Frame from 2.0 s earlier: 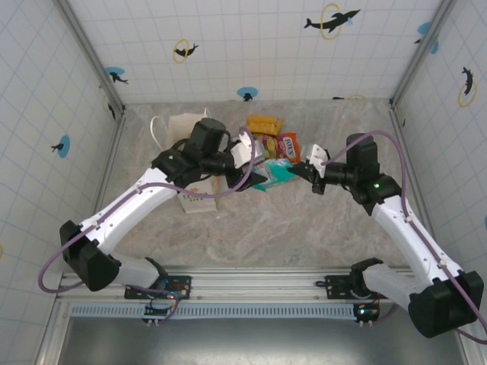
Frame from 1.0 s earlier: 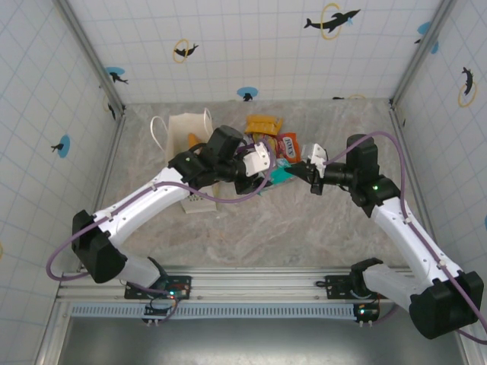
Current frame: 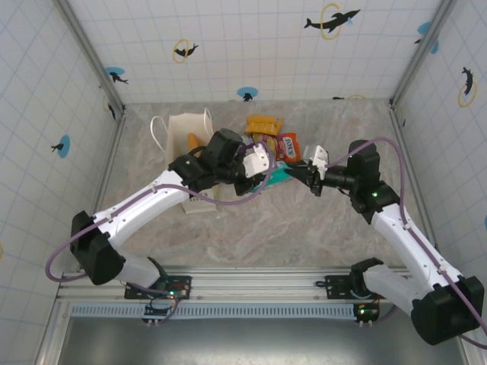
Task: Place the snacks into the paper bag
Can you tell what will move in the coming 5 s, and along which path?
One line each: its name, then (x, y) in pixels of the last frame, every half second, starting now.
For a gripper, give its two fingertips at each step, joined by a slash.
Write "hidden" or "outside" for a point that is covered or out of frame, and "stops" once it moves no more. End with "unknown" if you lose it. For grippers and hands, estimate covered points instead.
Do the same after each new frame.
teal snack packet: (272, 175) (256, 140) (222, 115) (184, 91) (183, 101) (192, 134) (200, 156) (201, 160) stops
robot's left gripper: (266, 176)/(267, 178) (256, 149)/(258, 150) (201, 97)/(204, 98) (176, 97)/(178, 97) (181, 109)/(184, 110) (181, 119)/(188, 120) (175, 105)/(194, 106) (171, 106)/(192, 105) (168, 114)/(186, 110) (171, 114)/(188, 110) (173, 113)/(189, 110)
robot's right gripper: (285, 171)/(286, 166) (297, 160)/(307, 148) (295, 161)/(305, 151) (292, 162)/(302, 152) (291, 163)/(300, 153) (290, 164)/(299, 154) (287, 166)/(296, 157) (281, 149)/(293, 145) (278, 143)/(292, 143) (272, 132)/(288, 132) (273, 126)/(285, 132)

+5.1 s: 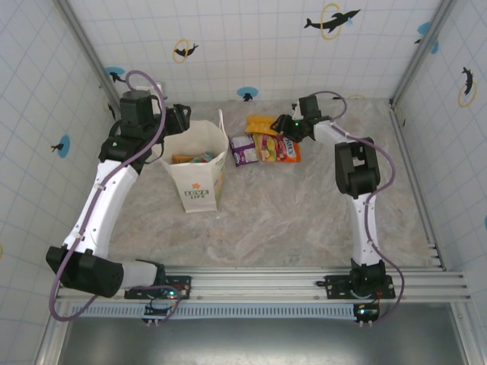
yellow snack packet: (263, 125) (261, 124) (263, 121) (269, 124) (275, 141) (272, 170) (268, 178) (264, 187) (261, 188) (248, 147) (214, 103)
robot's left gripper: (173, 113)/(189, 109) (174, 112)/(191, 109) (176, 111)/(192, 107) (181, 109)/(196, 108) (206, 120)/(219, 128) (238, 153)/(246, 170) (250, 174)/(255, 192) (251, 187)/(255, 201) (254, 191)/(254, 191) (244, 156)/(244, 156) (203, 105)/(203, 105)
robot's right gripper: (271, 126)/(282, 133) (266, 124)/(273, 130) (270, 127)/(271, 128) (280, 120)/(281, 120) (286, 144)/(287, 144) (288, 174)/(289, 173) (279, 196)/(279, 195) (275, 197)/(275, 196) (275, 193)/(275, 187) (286, 177)/(296, 162) (284, 173)/(295, 160)

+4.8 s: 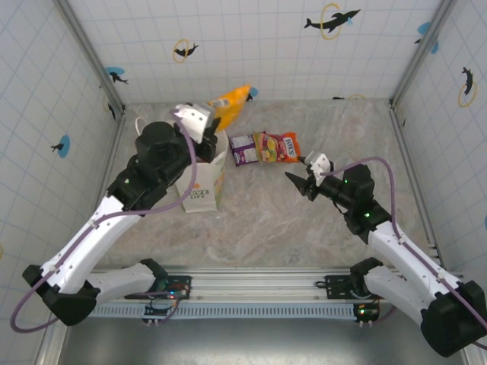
yellow snack packet: (228, 109) (193, 93) (181, 111) hidden (188, 149) stops
robot's left gripper: (220, 120)/(220, 120) (190, 105)/(190, 105) (174, 123)/(174, 123) (166, 130)/(175, 129) (160, 122)/(178, 121) (188, 127)/(205, 127) (188, 131)/(205, 131) (188, 133)/(205, 133) (188, 133)/(204, 133) (190, 134)/(206, 134) (193, 134)/(209, 135)
robot's right gripper: (286, 173)/(297, 159) (282, 175)/(292, 162) (279, 179)/(288, 166) (278, 181)/(287, 168) (273, 178)/(283, 164) (271, 157)/(285, 152) (268, 167)/(284, 155) (267, 171)/(277, 153) (267, 164)/(273, 151) (269, 158)/(271, 155) (272, 160)/(273, 157)

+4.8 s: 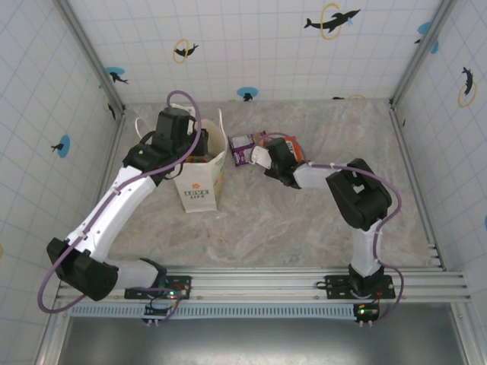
orange Fox's candy packet: (279, 150) (275, 162) (274, 177) (270, 189) (266, 182) (262, 164) (259, 147) (236, 122) (199, 93) (191, 113) (183, 133)
robot's left gripper: (191, 134)/(207, 135) (198, 130)/(213, 134) (232, 151)/(243, 166) (247, 172)/(252, 192) (257, 186)/(259, 203) (259, 191)/(260, 195) (255, 165)/(257, 169) (219, 99)/(224, 101) (190, 103)/(196, 104) (173, 119)/(178, 118) (174, 131)/(179, 131)
robot's right gripper: (270, 159)/(272, 156) (278, 166)/(279, 162) (284, 175)/(285, 171) (278, 190)/(278, 186) (276, 191)/(276, 187) (276, 191)/(276, 187) (291, 178)/(298, 165) (291, 172)/(299, 161) (289, 174)/(296, 163) (286, 176)/(293, 165) (285, 177)/(291, 166)

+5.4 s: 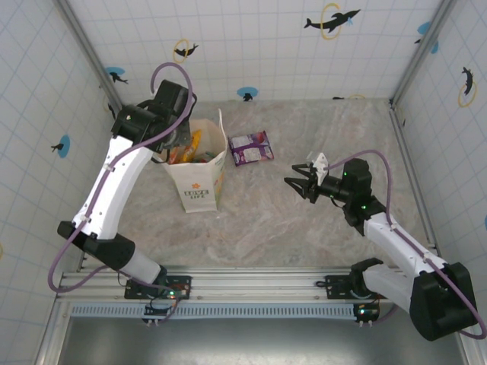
purple Fox's candy packet: (250, 148) (250, 148) (250, 148) (250, 148) (250, 148) (250, 148) (250, 148) (250, 148) (252, 151) (255, 156) (265, 160)
robot's left gripper: (170, 134)/(175, 134) (165, 135)/(171, 135) (163, 123)/(179, 121) (189, 120)/(204, 119) (195, 123)/(210, 123) (193, 123)/(209, 122) (193, 123)/(208, 122) (192, 123)/(208, 122) (192, 122)/(207, 122) (195, 126)/(209, 127) (208, 131)/(220, 135)
robot's right gripper: (285, 179)/(291, 168) (284, 179)/(291, 169) (283, 180)/(291, 169) (274, 163)/(284, 160) (255, 154)/(270, 153) (235, 155)/(246, 153) (226, 152)/(235, 151) (228, 155)/(235, 153) (235, 157)/(235, 157) (252, 160)/(252, 160) (271, 154)/(271, 154)

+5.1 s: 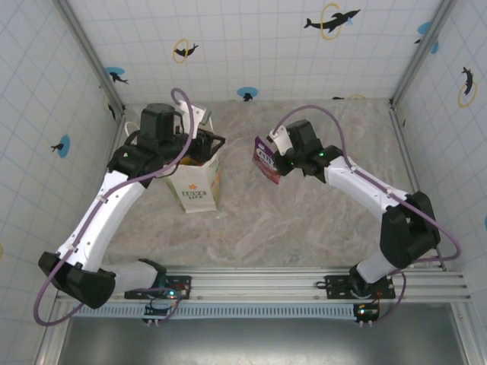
purple Fox's candy packet: (267, 160) (271, 176) (270, 194) (270, 195) (267, 174) (263, 152) (231, 106) (194, 83) (185, 97) (184, 109) (188, 119)
robot's left gripper: (213, 136)/(224, 141) (237, 161)/(245, 173) (249, 174)/(255, 189) (258, 184)/(261, 198) (262, 190)/(262, 190) (257, 158)/(257, 158) (224, 107)/(224, 107) (183, 96)/(183, 96) (187, 117)/(187, 117) (180, 122)/(180, 122) (188, 130)/(188, 130)
robot's right gripper: (273, 156)/(274, 156) (279, 172)/(279, 172) (284, 183)/(284, 183) (285, 185)/(285, 185) (286, 189)/(288, 181) (302, 171)/(313, 160) (300, 167)/(311, 157) (294, 170)/(304, 161) (290, 173)/(299, 163) (289, 174)/(298, 164) (289, 177)/(298, 168)

